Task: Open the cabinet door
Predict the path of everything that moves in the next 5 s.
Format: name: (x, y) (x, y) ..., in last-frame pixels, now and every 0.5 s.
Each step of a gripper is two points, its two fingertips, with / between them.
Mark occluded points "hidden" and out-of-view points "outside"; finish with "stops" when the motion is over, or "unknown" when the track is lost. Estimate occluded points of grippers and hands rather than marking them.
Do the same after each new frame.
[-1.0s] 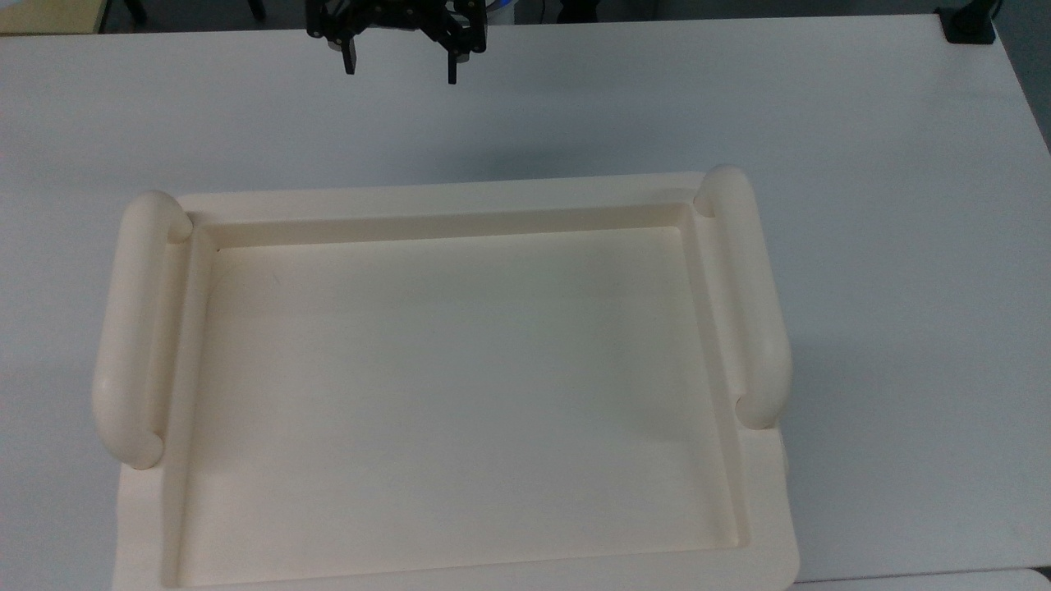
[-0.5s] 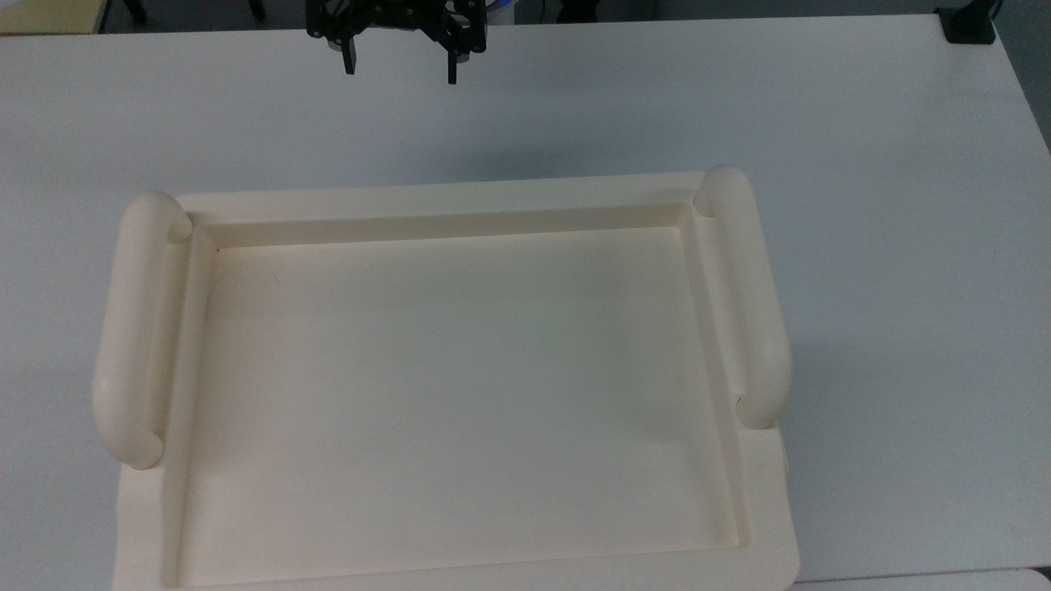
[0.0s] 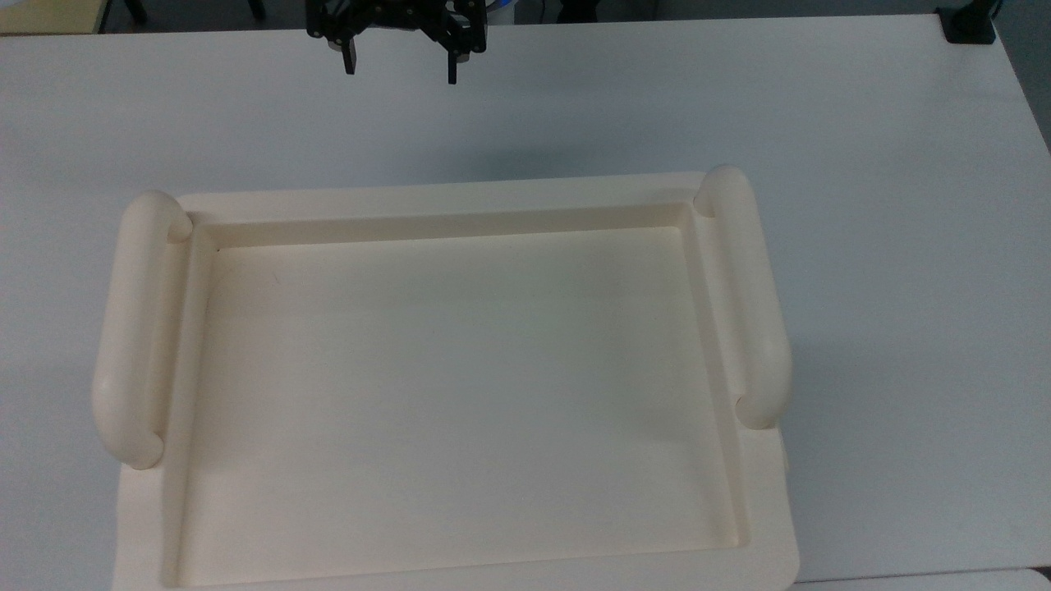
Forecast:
gripper: (358, 69)/(450, 77) (358, 69)/(450, 77) (363, 87)/(458, 94) (451, 159)/(552, 161) (523, 200)/(634, 194) (529, 221)/(642, 215) (553, 229)/(649, 225) (568, 248)/(630, 245) (589, 250)/(617, 248) (595, 249)/(615, 248) (579, 197)/(598, 197)

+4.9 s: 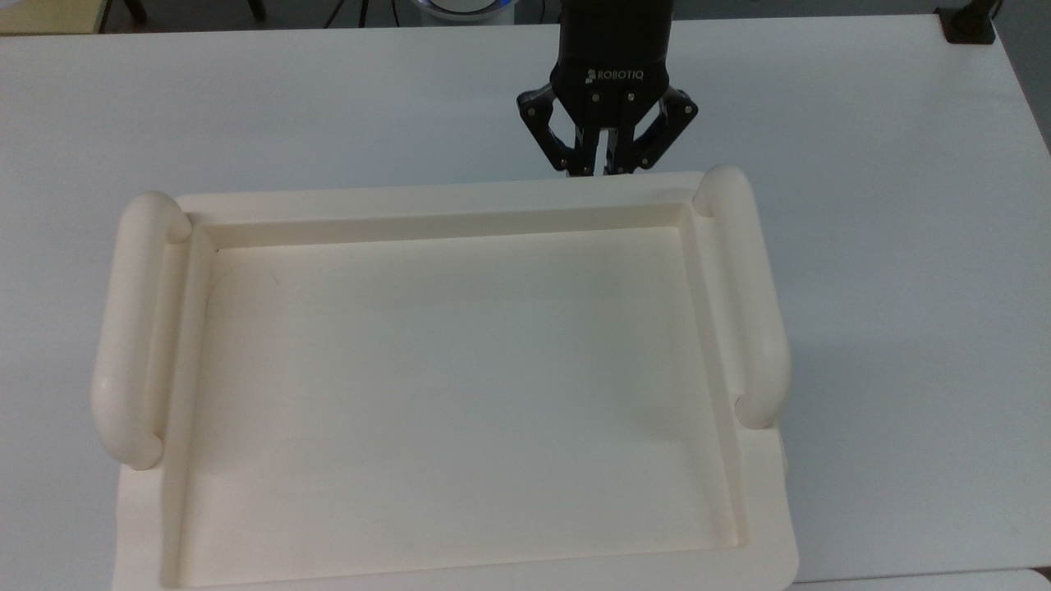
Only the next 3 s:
cream cabinet door: hidden (443, 205) (415, 174) (390, 160) (362, 152) (292, 143) (223, 149)
gripper: (587, 215)/(604, 214) (489, 116)/(562, 122) outside outside (446, 65)/(555, 67) (357, 70)/(460, 79) (378, 89)/(472, 96)

